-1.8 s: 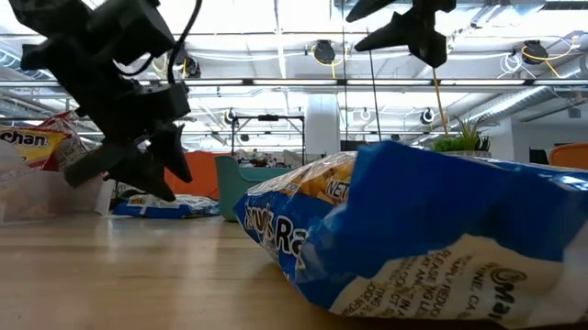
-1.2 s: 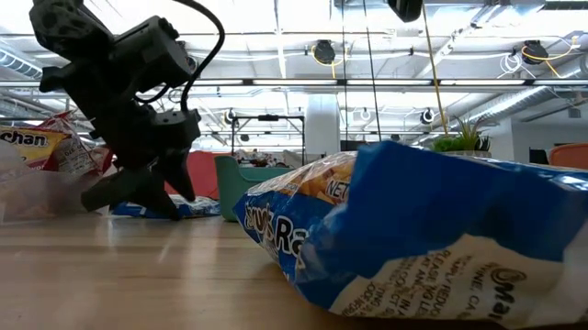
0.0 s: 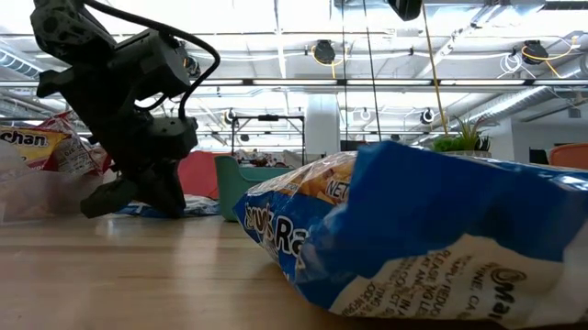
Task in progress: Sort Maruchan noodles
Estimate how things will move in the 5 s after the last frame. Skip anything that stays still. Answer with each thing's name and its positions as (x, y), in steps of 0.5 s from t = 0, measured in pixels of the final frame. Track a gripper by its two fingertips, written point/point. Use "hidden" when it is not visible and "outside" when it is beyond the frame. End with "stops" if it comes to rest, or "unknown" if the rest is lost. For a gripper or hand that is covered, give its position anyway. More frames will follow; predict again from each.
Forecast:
blue soy sauce ramen packet: (167, 206) (167, 198) (164, 168) (142, 126) (115, 95) (107, 86) (108, 87) (113, 91) (118, 94) (187, 97) (284, 70)
robot's left gripper: (185, 209)/(180, 216) (183, 205)/(183, 205) (190, 125)/(190, 125) (164, 55)/(164, 55) (121, 17)/(121, 17) outside (117, 1)/(117, 1) (128, 6)/(127, 6) (130, 15)/(122, 11) (150, 18)/(136, 13) (146, 42)/(137, 40)
robot's right gripper: outside outside outside outside/(264, 21) (182, 11)/(204, 44) (164, 33)/(189, 73) (150, 57)/(176, 91) (157, 73)/(169, 89) (158, 74)/(167, 86) (205, 79)/(213, 91) (293, 67)/(301, 75)

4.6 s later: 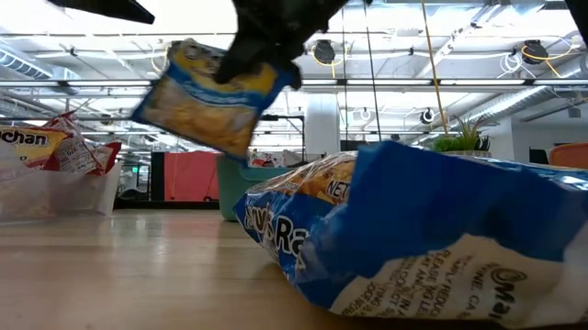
blue soy sauce ramen packet: (211, 97) (311, 60) (390, 60) (451, 92) (493, 111) (531, 130) (528, 134) (527, 139) (508, 139) (528, 148) (519, 176)
robot's left gripper: (155, 20)/(148, 18) (145, 43)/(136, 41) (146, 41)/(137, 39) (150, 42)/(141, 41) (148, 44)/(141, 40) (146, 54)/(139, 50) (143, 61)/(135, 56) (143, 60)/(136, 55) (147, 54)/(138, 49) (152, 44)/(142, 39) (154, 41)/(145, 36)
robot's right gripper: (226, 80)/(234, 90) (312, 48)/(320, 55) (387, 42)/(395, 48) (454, 82)/(464, 91) (495, 90)/(505, 97) (529, 110)/(544, 114) (519, 108)/(539, 116) (526, 108)/(549, 116) (493, 80)/(510, 93) (509, 100)/(528, 108) (525, 112)/(546, 121)

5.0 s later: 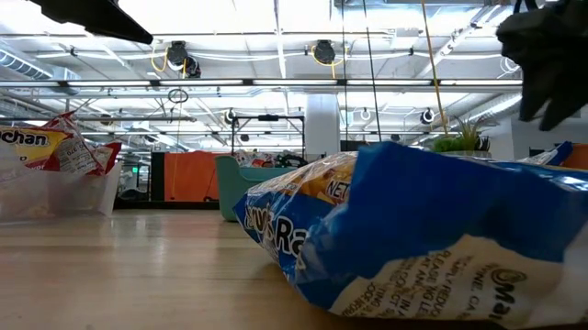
blue soy sauce ramen packet: (519, 176) (519, 176) (517, 181) (515, 186) (510, 194) (510, 194) (510, 192) (510, 192) (509, 193) (505, 196) hidden
orange plastic basket: (555, 187) (555, 187) (558, 187) (560, 187) (564, 186) (567, 185) (562, 188) (562, 188) (561, 188) (555, 189) (545, 189)
robot's left gripper: (154, 41)/(145, 36) (156, 44)/(147, 39) (162, 43)/(154, 38) (163, 41)/(155, 35) (163, 41)/(154, 35) (163, 41)/(154, 35) (163, 41)/(154, 35) (167, 39)/(159, 34) (172, 39)/(164, 33) (170, 42)/(160, 36) (169, 43)/(159, 36)
robot's right gripper: (525, 112)/(546, 121) (536, 149)/(564, 158) (519, 158)/(542, 169) (505, 154)/(526, 166) (510, 187)/(530, 199) (491, 167)/(499, 175) (460, 128)/(466, 135) (426, 137)/(429, 142) (427, 174)/(427, 174) (478, 182)/(478, 182) (429, 163)/(434, 166)

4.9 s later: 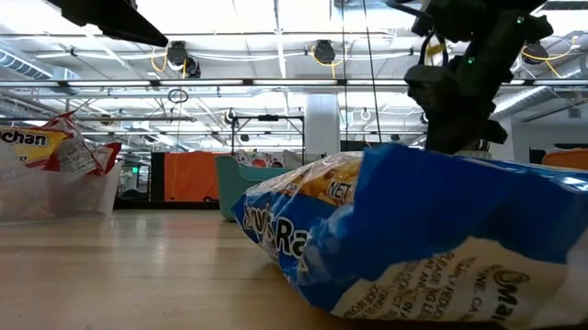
blue soy sauce ramen packet: hidden hidden hidden hidden hidden hidden hidden (537, 123) (553, 148) (551, 166) (546, 168)
robot's left gripper: (169, 43)/(159, 36) (169, 43)/(159, 36) (169, 44)/(159, 37) (168, 44)/(159, 38) (168, 45)/(158, 38) (168, 45)/(158, 39) (167, 47)/(157, 40) (162, 54)/(152, 46) (162, 54)/(152, 46) (165, 49)/(154, 41) (166, 51)/(153, 43)
robot's right gripper: (425, 158)/(427, 160) (441, 152)/(446, 166) (449, 169)/(453, 175) (446, 194)/(444, 194) (448, 196)/(446, 195) (436, 165)/(436, 165) (428, 109)/(428, 109) (513, 104)/(513, 104) (529, 114)/(529, 114) (549, 145)/(548, 143) (517, 103)/(522, 105)

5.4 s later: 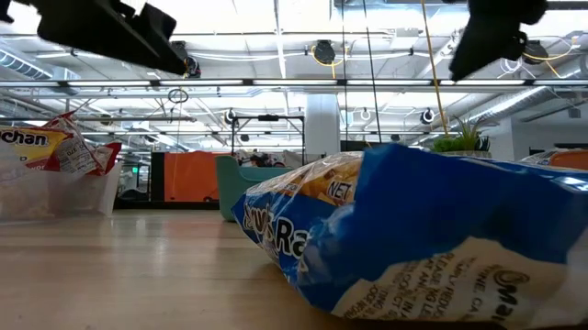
blue soy sauce ramen packet: (424, 236) (424, 236) (428, 237) (432, 238) (436, 238) (399, 209) (319, 151) (273, 117) (226, 83) (209, 71) (212, 74)
robot's left gripper: (184, 71)/(157, 65) (198, 78)/(163, 67) (190, 52)/(143, 34) (269, 175)/(205, 209) (295, 232)/(240, 274) (312, 214)/(311, 216) (266, 34)/(266, 34) (218, 16)/(218, 17) (211, 24)/(211, 24) stops
robot's right gripper: (448, 67)/(452, 76) (397, 48)/(400, 62) (400, 67)/(404, 81) (404, 63)/(407, 79) (408, 61)/(410, 77) (408, 61)/(410, 77) (370, 35)/(372, 52) (315, 28)/(320, 44) (272, 9)/(278, 22) (264, 15)/(278, 51) (255, 34)/(269, 69)

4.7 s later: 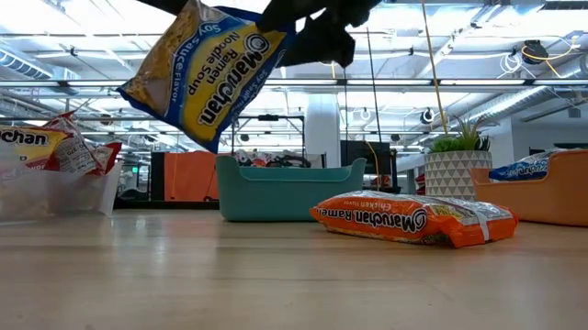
blue soy sauce ramen packet: (210, 72) (214, 75) (213, 72) (210, 74) (228, 77) (274, 81) (366, 81) (459, 81) (536, 84) (553, 102) (561, 124)
robot's left gripper: (210, 23)/(210, 23) (213, 25)/(213, 25) (217, 24)/(217, 25) (217, 25)/(217, 25) (207, 31)/(207, 32) (165, 25)/(163, 19) (147, 30)/(144, 26) (139, 36)/(134, 32) (151, 39)/(148, 37) (150, 42)/(144, 38) (147, 41)/(140, 36)
robot's right gripper: (264, 33)/(278, 65) (255, 32)/(266, 65) (253, 33)/(260, 54) (255, 41)/(259, 53) (263, 42)/(267, 53) (289, 36)/(290, 39) (312, 27)/(312, 27) (429, 4)/(429, 4) (527, 45)/(527, 45) (539, 54)/(539, 54) (555, 91)/(556, 92)

